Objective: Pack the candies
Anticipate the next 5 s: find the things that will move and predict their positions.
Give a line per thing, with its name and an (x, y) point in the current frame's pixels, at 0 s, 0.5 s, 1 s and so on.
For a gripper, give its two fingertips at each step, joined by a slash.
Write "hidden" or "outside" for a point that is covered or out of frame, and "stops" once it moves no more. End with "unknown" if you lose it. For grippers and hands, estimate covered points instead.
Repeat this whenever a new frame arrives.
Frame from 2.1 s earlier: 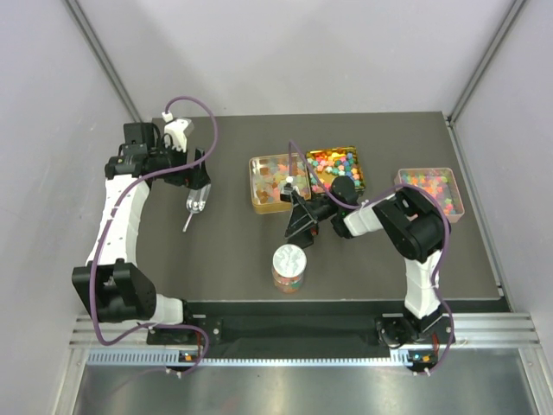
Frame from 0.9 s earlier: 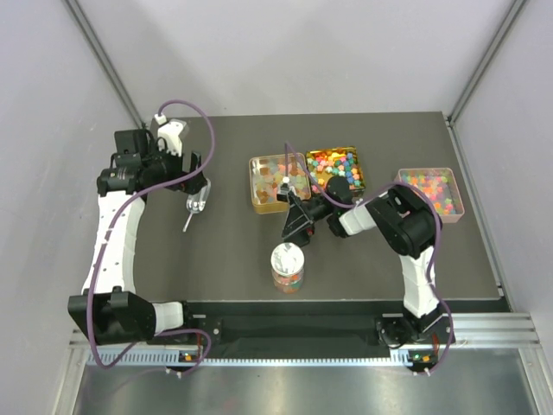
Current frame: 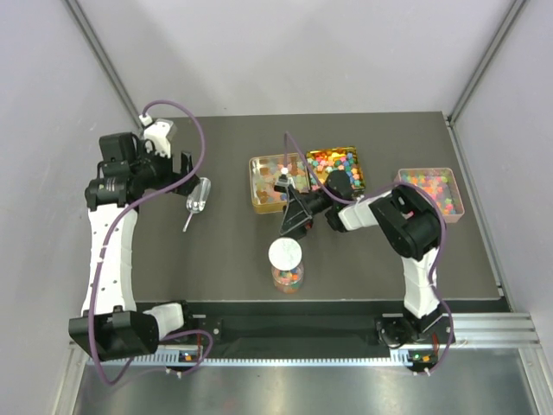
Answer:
round silver lid: (285, 253) (286, 258) (295, 291) (309, 313) stops
robot's left gripper: (171, 172)/(199, 179) (168, 175)/(196, 181) (167, 174)/(194, 178) (164, 171)/(193, 179) (212, 171)/(233, 193) (253, 135)/(267, 149) (254, 108)/(274, 127) (229, 133)/(252, 152) (230, 125)/(255, 143) (226, 163)/(248, 181) (223, 161)/(246, 180)
robot's right gripper: (279, 232)/(277, 244) (280, 236)/(279, 248) (285, 235)/(282, 246) (291, 209)/(286, 218) (318, 147)/(306, 139) (314, 126)/(303, 113) (305, 117)/(295, 91) (299, 127)/(292, 98) (315, 47)/(350, 10) (332, 238)/(324, 211) (337, 292)/(313, 269)

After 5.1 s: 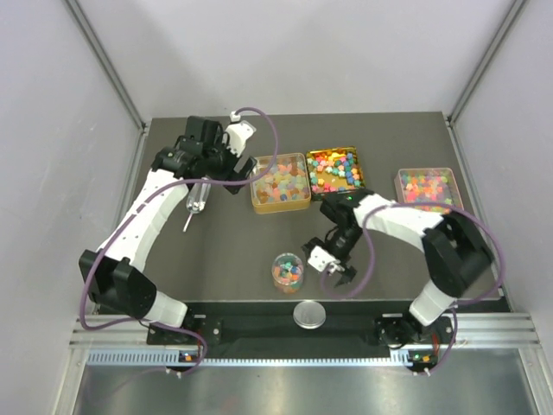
clear jar of candies: (288, 272) (288, 272) (283, 271) (275, 268) (273, 268) (272, 269) (272, 269) (272, 269) hidden hidden hidden
robot's left gripper: (223, 164)/(245, 183) (218, 162)/(241, 182) (217, 170)/(240, 190) (210, 173)/(234, 193) (209, 175)/(232, 194) (208, 175)/(231, 194) (211, 170)/(235, 188) (202, 161)/(228, 179) (171, 169)/(202, 183) stops
robot's right gripper: (334, 288)/(308, 268) (347, 306)/(316, 294) (338, 317)/(306, 308) (325, 314)/(293, 306) (328, 316)/(296, 309) (328, 317)/(298, 310) (337, 292)/(308, 283) (314, 251)/(287, 239) (291, 258)/(263, 251) (289, 259)/(260, 254) (290, 260)/(260, 257)

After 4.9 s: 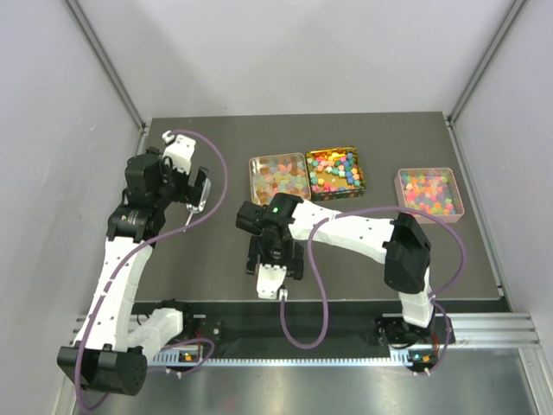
round silver lid: hidden hidden hidden hidden hidden (270, 264) (270, 263) (270, 263) (271, 263) (273, 262) (286, 261)
clear jar of candies: hidden (272, 269) (272, 269) hidden hidden hidden hidden (271, 269) (272, 269) (273, 268) (286, 267)
robot's left gripper: (169, 171)/(200, 183) (166, 171)/(198, 182) (167, 173)/(199, 184) (170, 174)/(202, 184) (170, 176)/(201, 186) (170, 177)/(201, 187) (176, 172)/(207, 183) (205, 248)/(213, 260) (226, 280)/(225, 288) (248, 285)/(245, 292) (272, 266)/(269, 273)
robot's right gripper: (290, 260)/(261, 257) (282, 255)/(252, 253) (279, 255)/(249, 255) (289, 257)/(258, 257) (289, 257)/(257, 258) (289, 259)/(256, 260) (299, 243)/(265, 241) (316, 243)/(316, 216) (307, 250)/(316, 236) (325, 225)/(337, 215) (329, 227)/(341, 216)

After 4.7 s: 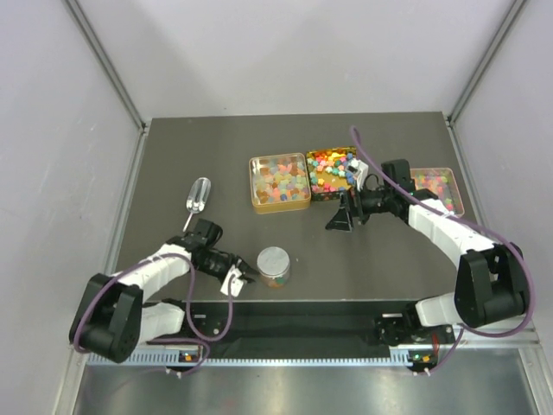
round silver lid: (273, 262) (292, 261) (299, 260) (299, 260) (299, 260) (299, 260) (299, 260) hidden hidden hidden hidden
clear jar of candies: (274, 268) (293, 267) (299, 266) (299, 266) (299, 266) (299, 266) (299, 266) (299, 266) (299, 264) (303, 257) (304, 256)
robot's left gripper: (259, 275)/(256, 281) (283, 260)/(280, 267) (279, 219)/(280, 242) (252, 194)/(266, 208) (227, 193)/(243, 201) (214, 184)/(231, 189) (215, 186)/(232, 191) (214, 186)/(231, 191) (210, 186)/(227, 190) stops
robot's right gripper: (326, 226)/(338, 215) (332, 227)/(344, 216) (341, 223)/(355, 211) (320, 242)/(330, 218) (313, 232)/(323, 210) (306, 244)/(312, 219) (306, 244)/(311, 218) (307, 240)/(311, 211) (298, 274)/(292, 243) (302, 271)/(296, 240) (306, 256)/(302, 224)

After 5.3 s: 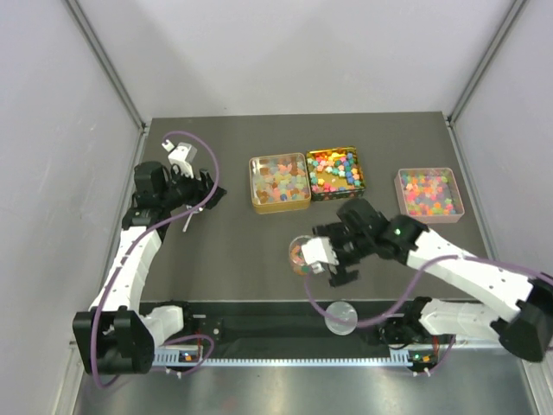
robot's left gripper: (209, 186)/(226, 190) (208, 186)/(225, 190) (204, 185)/(221, 189) (204, 186)/(221, 190) (203, 186)/(220, 190) (203, 186)/(220, 190) (203, 186)/(220, 190) (202, 186)/(219, 189) (203, 184)/(220, 188) (203, 170)/(220, 174) (202, 169)/(219, 173)
robot's right gripper: (332, 275)/(321, 242) (358, 321)/(335, 296) (355, 319)/(328, 298) (356, 319)/(327, 302) (360, 321)/(329, 306) (360, 317)/(329, 302) (362, 318)/(332, 304) (362, 319)/(332, 305) (359, 315)/(333, 301) (344, 279)/(320, 260) (323, 246)/(300, 228)

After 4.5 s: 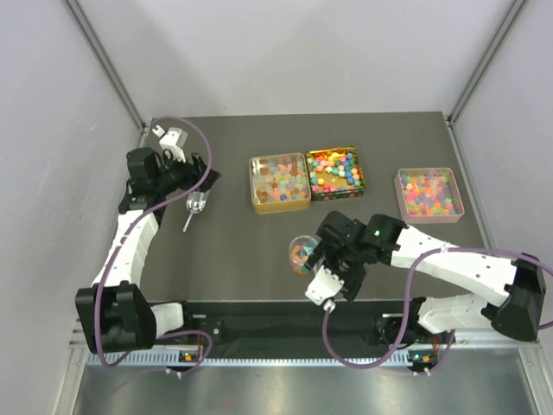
robot's left gripper: (203, 170)/(220, 173) (202, 169)/(219, 174) (203, 174)/(220, 179) stops
robot's right gripper: (344, 275)/(320, 256) (320, 244)/(297, 225) (320, 249)/(296, 232) (318, 255)/(294, 239) (318, 256)/(292, 238) (320, 255)/(294, 236) (326, 246)/(305, 223) (306, 259)/(294, 242) (305, 262)/(294, 245) (311, 250)/(299, 233) (309, 252)/(298, 235)

